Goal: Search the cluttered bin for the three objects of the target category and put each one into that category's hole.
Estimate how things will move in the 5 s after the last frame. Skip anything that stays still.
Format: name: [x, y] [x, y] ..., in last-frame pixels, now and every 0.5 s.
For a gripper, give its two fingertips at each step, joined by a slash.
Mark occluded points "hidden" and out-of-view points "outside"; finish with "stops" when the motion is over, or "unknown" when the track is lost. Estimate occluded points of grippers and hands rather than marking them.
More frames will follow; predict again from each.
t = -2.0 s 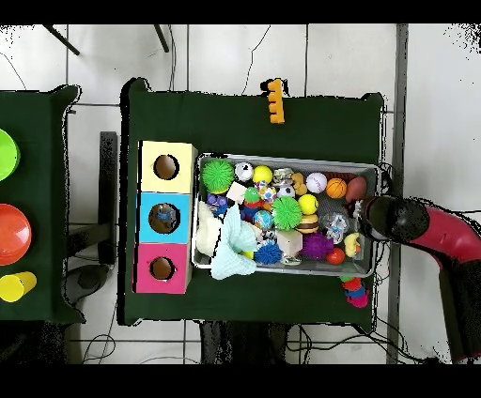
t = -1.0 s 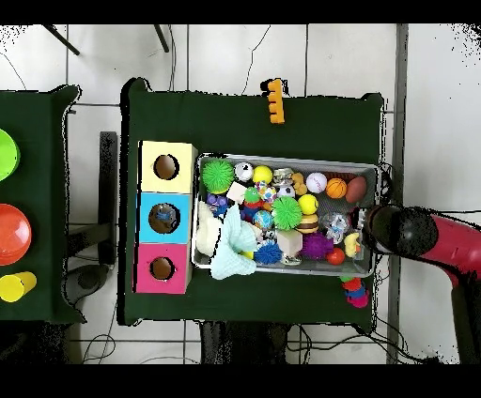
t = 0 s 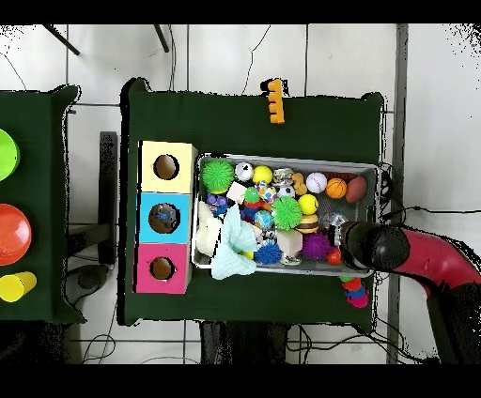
crushed clear plastic bottle: [333, 226] [334, 225] [335, 225] [336, 224] [333, 213] stops
red bowl: [1, 234] [1, 234] [1, 234] [1, 234] [1, 234] [1, 234] [1, 234] [1, 234] [5, 227] [5, 225] [8, 228]
gripper: [334, 232]/[348, 233] [335, 236]/[349, 237] [336, 241]/[350, 241] [333, 241]/[347, 242] [326, 234]/[339, 235] [327, 233]/[340, 234] [333, 233]/[346, 234] [345, 231]/[359, 232] [342, 229]/[356, 231] [332, 229]/[346, 231] [330, 229]/[344, 231]

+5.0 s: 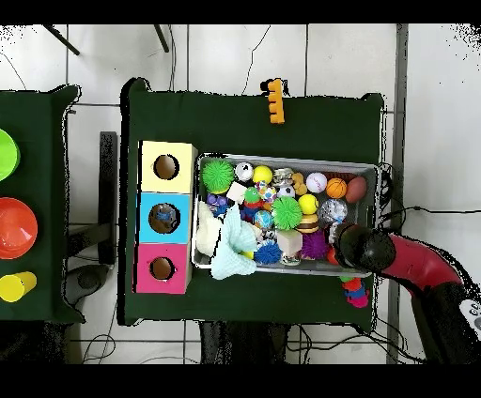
gripper: [330, 229]/[344, 231] [330, 226]/[343, 228] [331, 223]/[344, 225] [337, 209]/[351, 212] [345, 198]/[359, 200] [351, 193]/[365, 196] [348, 199]/[362, 202] [347, 205]/[361, 208] [337, 204]/[351, 206] [324, 209]/[335, 209] [322, 212]/[322, 212]

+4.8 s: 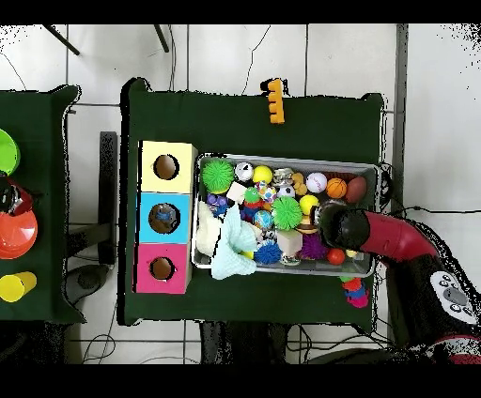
crushed clear plastic bottle: [334, 210] [340, 207] [343, 204] [343, 206] [343, 209] [344, 213] stops
toy hamburger: [307, 223] [307, 223] [307, 223] [307, 224] [307, 223] [306, 223] [306, 225] [307, 228] [308, 229] [308, 230] [309, 233]
purple spiky ball: [315, 246] [315, 246] [315, 246] [314, 246] [313, 246] [312, 247] [310, 249] [310, 253] stops
gripper: [326, 213]/[326, 213] [330, 202]/[330, 202] [331, 201]/[331, 201] [330, 201]/[330, 201] [324, 208]/[326, 208] [316, 211]/[329, 213] [314, 214]/[328, 216] [314, 220]/[327, 221] [316, 219]/[329, 221] [315, 219]/[328, 221] [316, 223]/[329, 225]

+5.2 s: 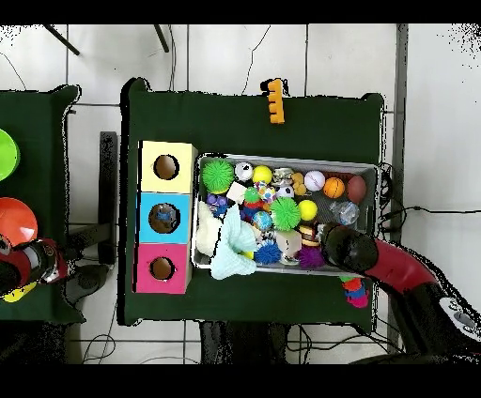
gripper: [319, 227]/[332, 229] [321, 227]/[334, 230] [321, 225]/[333, 227] [335, 226]/[347, 229] [350, 227]/[362, 231] [349, 224]/[362, 227] [341, 212]/[354, 214] [335, 199]/[348, 200] [336, 196]/[349, 197] [340, 200]/[354, 201] [350, 205]/[363, 207]

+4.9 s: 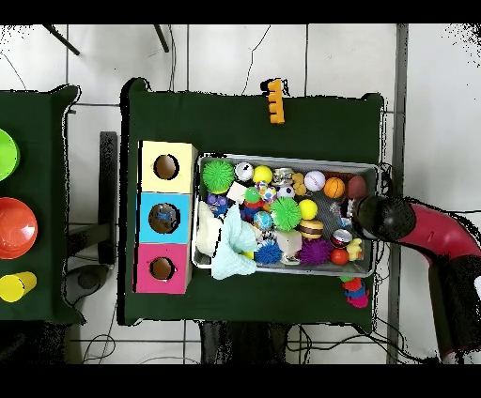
small orange basketball: [334, 188] [334, 188] [332, 189] [329, 191] [324, 188] [327, 188] [333, 188] [337, 188] stops
gripper: [348, 205]/[361, 206] [352, 202]/[366, 203] [342, 200]/[355, 199] [325, 204]/[336, 198] [317, 203]/[326, 194] [321, 205]/[330, 196] [333, 209]/[342, 199] [334, 212]/[344, 202] [338, 218]/[348, 208] [342, 220]/[352, 211] [347, 223]/[357, 214]

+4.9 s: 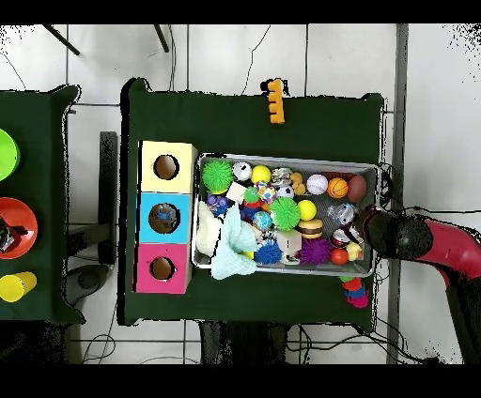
crushed red soda can: [341, 238] [341, 238] [341, 238] [340, 237] [340, 237] [340, 236] [335, 230] [332, 227] stops
red bowl: [8, 228] [8, 228] [17, 223] [23, 219] [27, 217] [31, 214] stops
gripper: [347, 223]/[357, 214] [346, 222]/[357, 213] [340, 227]/[350, 218] [336, 224]/[346, 216] [337, 225]/[347, 216] [347, 223]/[350, 221] [359, 225]/[359, 225] [348, 235]/[359, 227] [340, 237]/[352, 231] stops

